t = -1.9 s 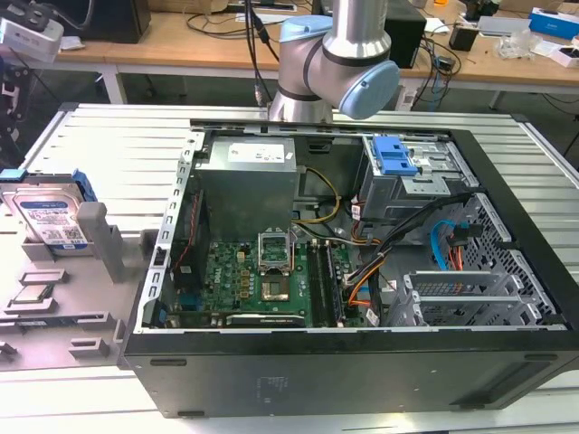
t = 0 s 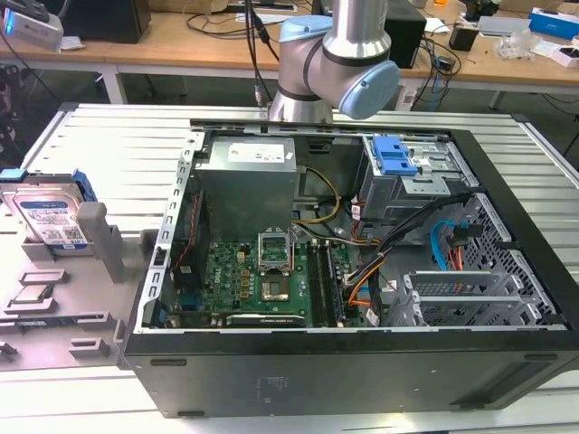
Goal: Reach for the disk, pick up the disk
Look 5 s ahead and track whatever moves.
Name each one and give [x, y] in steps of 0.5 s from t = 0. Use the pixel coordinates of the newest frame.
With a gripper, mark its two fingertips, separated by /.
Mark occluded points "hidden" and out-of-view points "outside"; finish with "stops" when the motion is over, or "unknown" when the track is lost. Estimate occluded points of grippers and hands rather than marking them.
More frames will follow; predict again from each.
black two-finger gripper: [19, 154]/[0, 177] [19, 152]/[1, 177] [20, 151]/[2, 177] [20, 150]/[3, 177] [20, 149]/[3, 177] [21, 147]/[3, 177] [24, 143]/[4, 174] [29, 141]/[7, 172] [33, 146]/[12, 178] [37, 151]/[16, 182] [39, 156]/[20, 187]

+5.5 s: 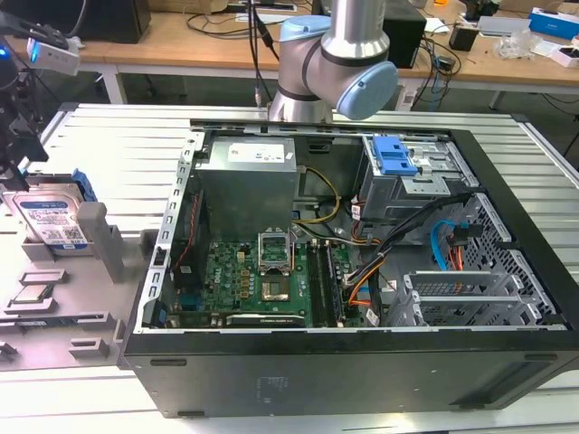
black two-finger gripper: [42, 160]/[23, 191] [40, 167]/[21, 197] [40, 172]/[22, 202] [42, 181]/[26, 210] [43, 187]/[29, 216] [43, 189]/[31, 217] [40, 198]/[33, 213] [39, 200]/[33, 212] [39, 200]/[33, 212] [39, 200]/[33, 212] [37, 195]/[31, 208]

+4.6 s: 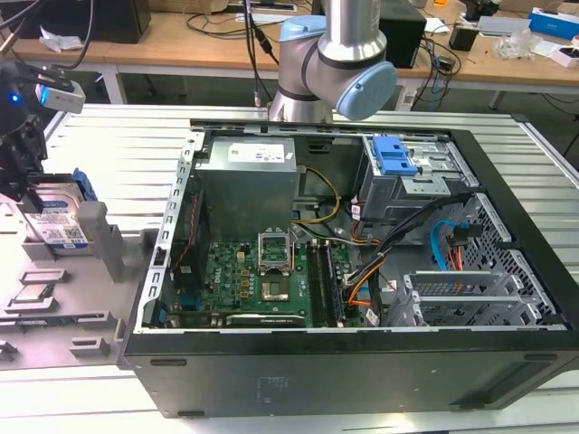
hard disk in blue caddy: [54, 213] [52, 209] [51, 204] [49, 199] [46, 193] [42, 184] [40, 178] [35, 166] [31, 156] [26, 143] [22, 133]
black two-finger gripper: [39, 200]/[33, 212] [36, 194]/[31, 207] [33, 189]/[28, 202] [31, 184]/[25, 196] [27, 176]/[21, 189] [23, 167]/[16, 180] [18, 160]/[12, 173] [12, 146]/[5, 159] [5, 135]/[0, 147] outside outside

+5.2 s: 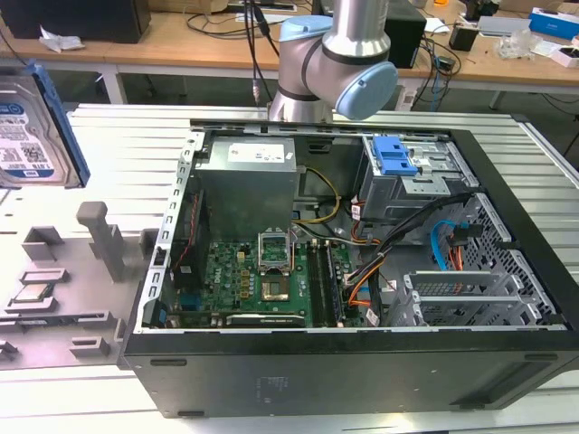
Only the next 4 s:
hard disk in blue caddy: [21, 128] [17, 114] [14, 99] [10, 84] [8, 71] [5, 59] [4, 48] [3, 34] [2, 24]

